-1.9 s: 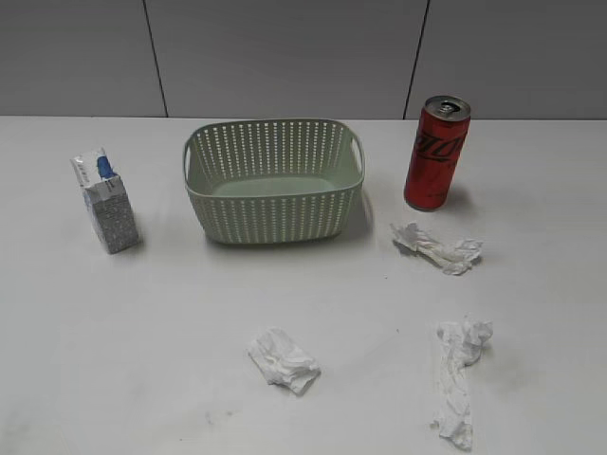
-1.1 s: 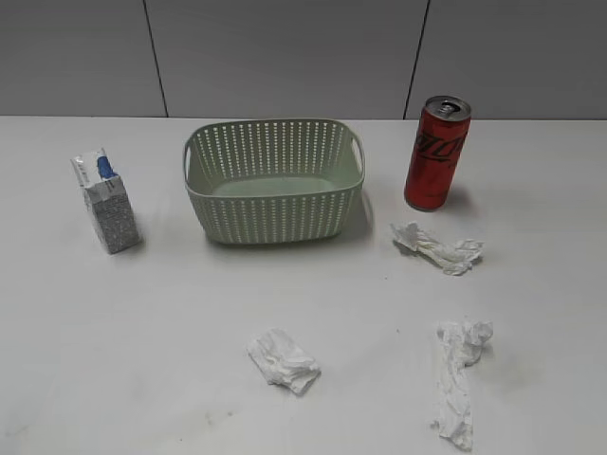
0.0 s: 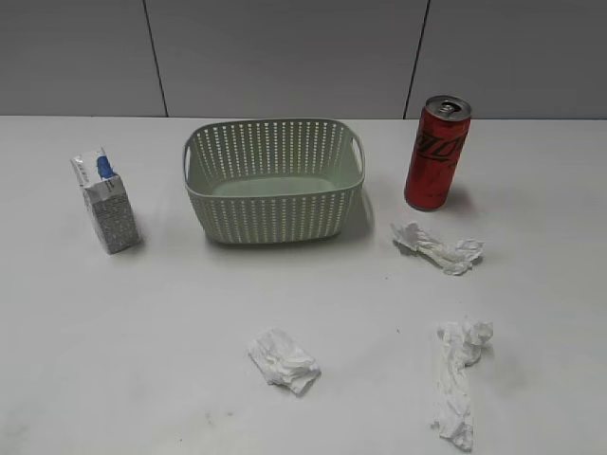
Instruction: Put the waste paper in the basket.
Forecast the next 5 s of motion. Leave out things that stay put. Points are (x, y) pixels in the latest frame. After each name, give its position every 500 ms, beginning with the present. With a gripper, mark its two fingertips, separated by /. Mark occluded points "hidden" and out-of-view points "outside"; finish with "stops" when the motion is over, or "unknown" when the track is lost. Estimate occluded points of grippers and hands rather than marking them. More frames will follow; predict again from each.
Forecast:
long crumpled white tissue: (461, 379) (461, 379) (461, 379) (461, 376) (459, 348) (411, 242) (344, 112) (292, 94) (252, 180) stops
robot's right gripper: outside (563, 348)/outside (452, 375)/(508, 362) (453, 397)/(497, 384) (475, 391)/(475, 391) (394, 230)/(394, 230) (332, 23)/(332, 23) (271, 117)/(273, 116) (254, 148)/(296, 122) (293, 114)/(340, 91) (402, 229)/(454, 203)

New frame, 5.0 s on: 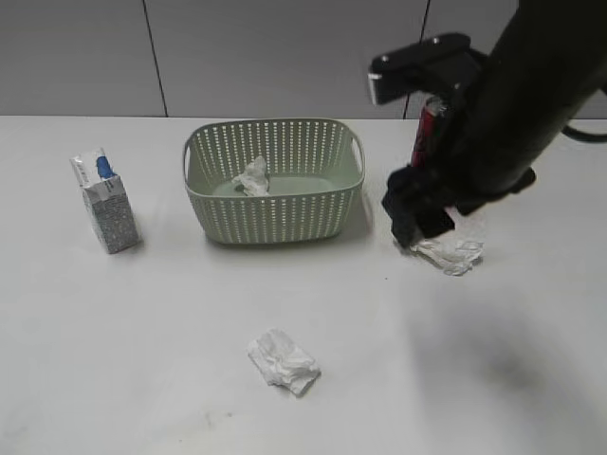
twisted crumpled white tissue: (438, 249) (438, 249) (440, 249) (445, 254) (458, 282) (470, 303) (358, 90) (273, 53) (272, 118) (280, 183) (280, 183)
robot's right gripper: (402, 229)/(454, 203) (441, 248)/(494, 240) (413, 224)/(455, 211) (408, 259)/(448, 246) (437, 274)/(441, 273) (462, 320)/(466, 319) (353, 104)/(357, 102) (259, 48)/(262, 46) (253, 143)/(273, 129) (243, 144)/(282, 116) (271, 139)/(317, 118)

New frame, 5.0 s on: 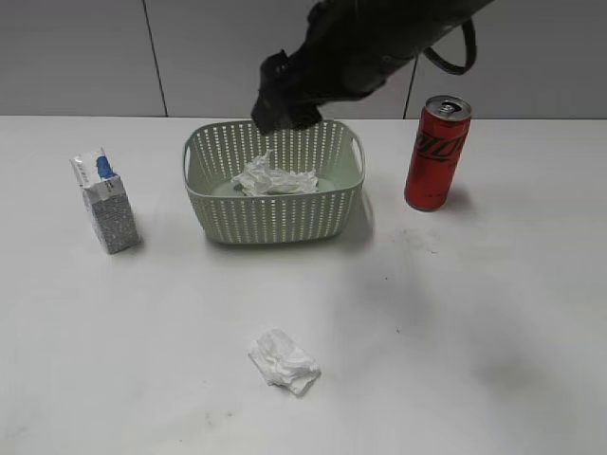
small white tissue wad: (284, 361) (284, 361) (284, 361) (288, 367) (262, 312) (249, 162) (264, 112) (275, 169) (275, 177) stops
robot's right gripper: (265, 126)/(311, 103) (253, 296)/(297, 254) (257, 384)/(297, 341) (270, 387)/(294, 359) (264, 340)/(264, 340) (183, 75)/(183, 75) (258, 111)/(261, 109) (250, 148)/(293, 119) (347, 51)/(395, 36) (492, 32)/(542, 32) (525, 10)/(578, 12)

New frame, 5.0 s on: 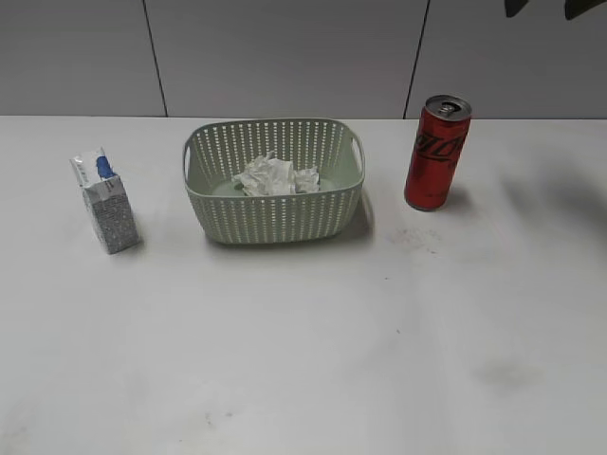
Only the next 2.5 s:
robot's right gripper: (518, 9)/(570, 12) outside outside outside outside outside

